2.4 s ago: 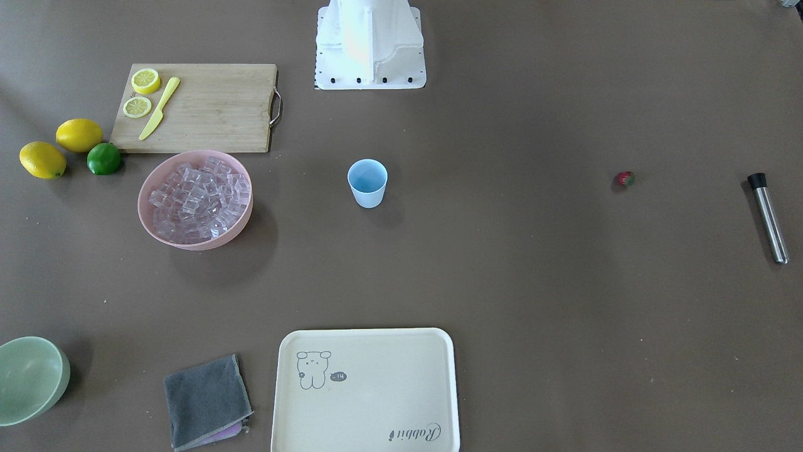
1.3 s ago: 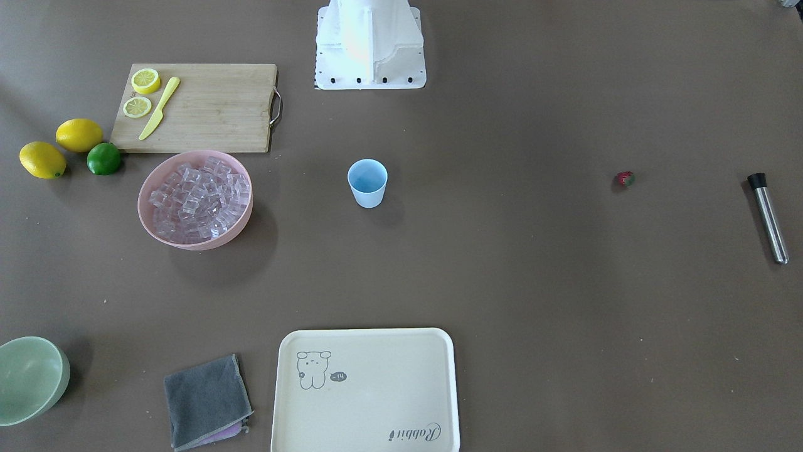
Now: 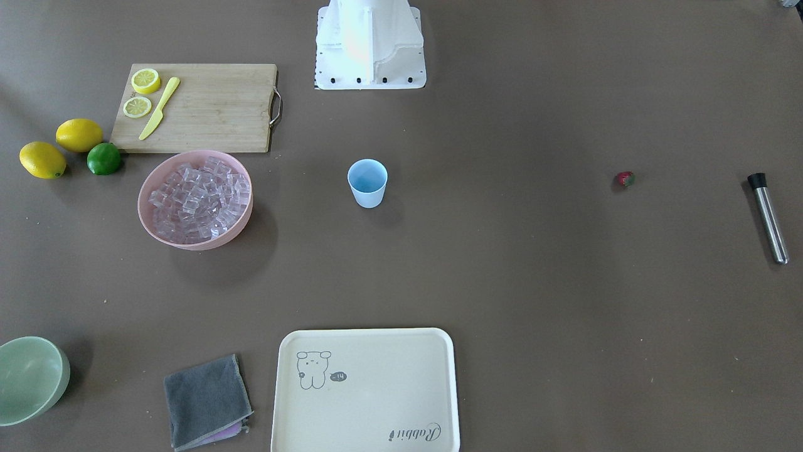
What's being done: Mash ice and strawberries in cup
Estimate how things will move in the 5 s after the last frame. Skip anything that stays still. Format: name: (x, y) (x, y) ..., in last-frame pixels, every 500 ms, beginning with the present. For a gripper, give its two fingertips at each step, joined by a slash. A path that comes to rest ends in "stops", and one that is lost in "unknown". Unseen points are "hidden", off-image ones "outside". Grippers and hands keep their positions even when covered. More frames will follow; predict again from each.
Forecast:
robot's right gripper: outside outside outside outside outside (104, 233)/(39, 248) (189, 212)/(133, 222) (178, 201)/(124, 207) (190, 197)/(137, 201) (208, 197)/(157, 200) (216, 200)/(167, 203)

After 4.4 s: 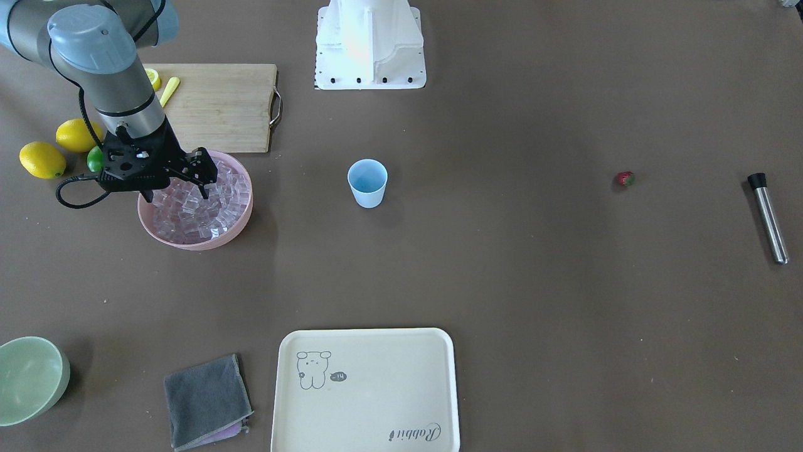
clear ice cube: (199, 205) (199, 205) (199, 204) (198, 203) (197, 202) (194, 201) (191, 200) (196, 197) (252, 187) (307, 177) (344, 172)
robot's right gripper: (206, 197)/(155, 200) (216, 200)/(166, 202) (217, 200)/(169, 202) (214, 201)/(170, 202) (217, 201)/(186, 200) (199, 209)/(182, 208) (187, 212)/(169, 210) (209, 203)/(190, 203) (274, 184)/(255, 188) (327, 182)/(310, 188) (362, 170)/(346, 177)

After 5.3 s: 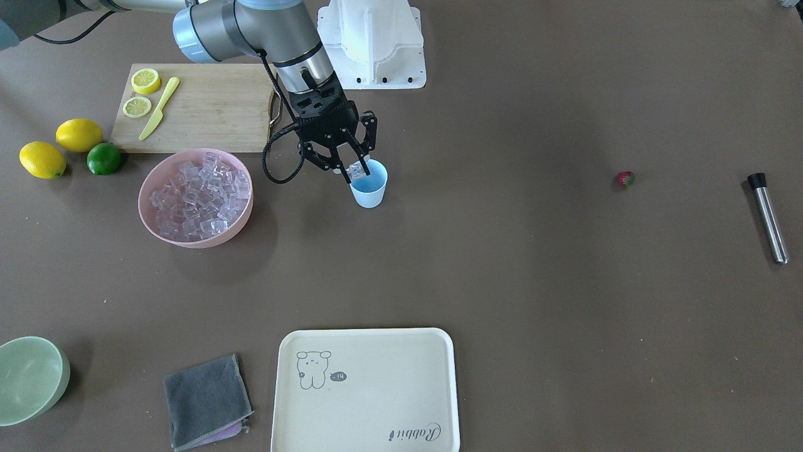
robot's right gripper: (367, 174)/(351, 181) (366, 179)/(351, 186) (372, 172)/(357, 179) (381, 168)/(356, 182) (383, 169)/(341, 191) (334, 184)/(287, 207) (292, 190)/(242, 211) (251, 204)/(203, 219) (230, 206)/(181, 219) (210, 218)/(158, 230) (233, 212)/(184, 223)

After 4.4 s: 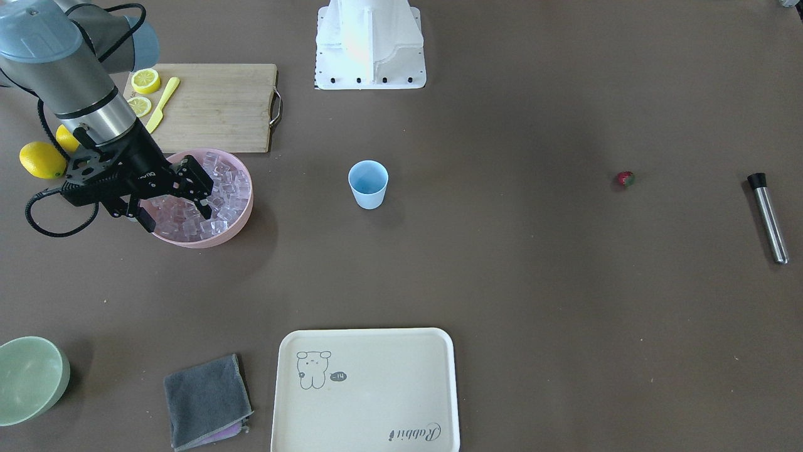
robot's right gripper: (209, 217)/(157, 229) (231, 213)/(182, 225) (238, 208)/(194, 219) (241, 206)/(201, 217) (240, 207)/(202, 218) (227, 214)/(213, 218) (203, 215)/(203, 215) (205, 200)/(182, 205) (221, 189)/(174, 198) (225, 189)/(179, 195) (228, 188)/(189, 194)

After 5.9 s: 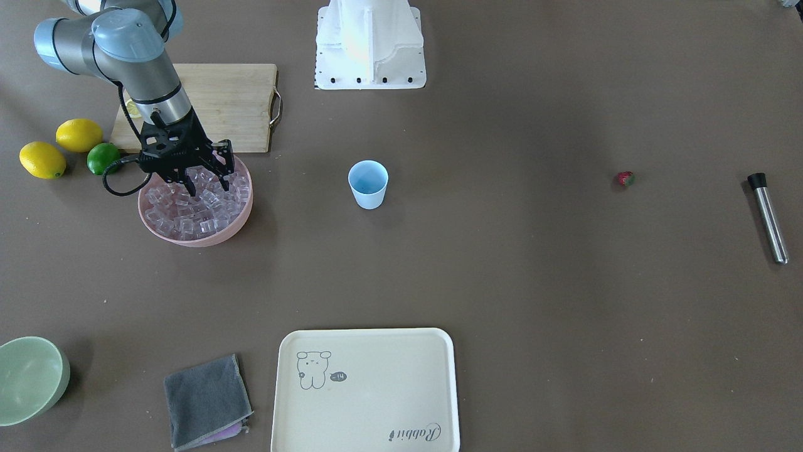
clear ice cube: (205, 203) (205, 203) (204, 204) (203, 204) (207, 203) (222, 197) (238, 191) (285, 183) (331, 176) (371, 169) (371, 175)
robot's right gripper: (225, 190)/(196, 195) (209, 198)/(194, 201) (222, 195)/(188, 201) (219, 198)/(195, 202) (209, 204)/(198, 206) (209, 197)/(198, 199) (250, 189)/(238, 193) (313, 188)/(301, 193) (347, 179)/(336, 184) (377, 167)/(366, 172) (376, 173)/(365, 178)

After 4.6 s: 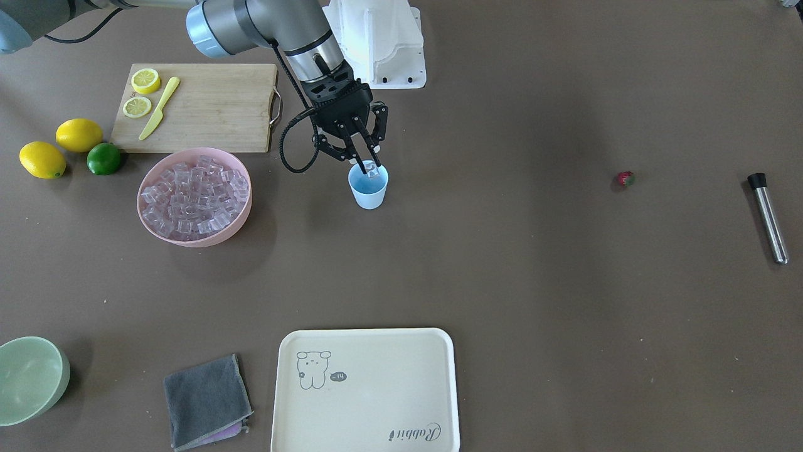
robot's right gripper: (377, 167)/(367, 172) (376, 173)/(366, 178) (375, 171)/(365, 176) (382, 166)/(353, 181) (372, 169)/(328, 193) (308, 188)/(258, 215) (236, 198)/(188, 225) (177, 199)/(129, 220) (185, 185)/(138, 205) (209, 173)/(161, 190) (221, 173)/(174, 188)

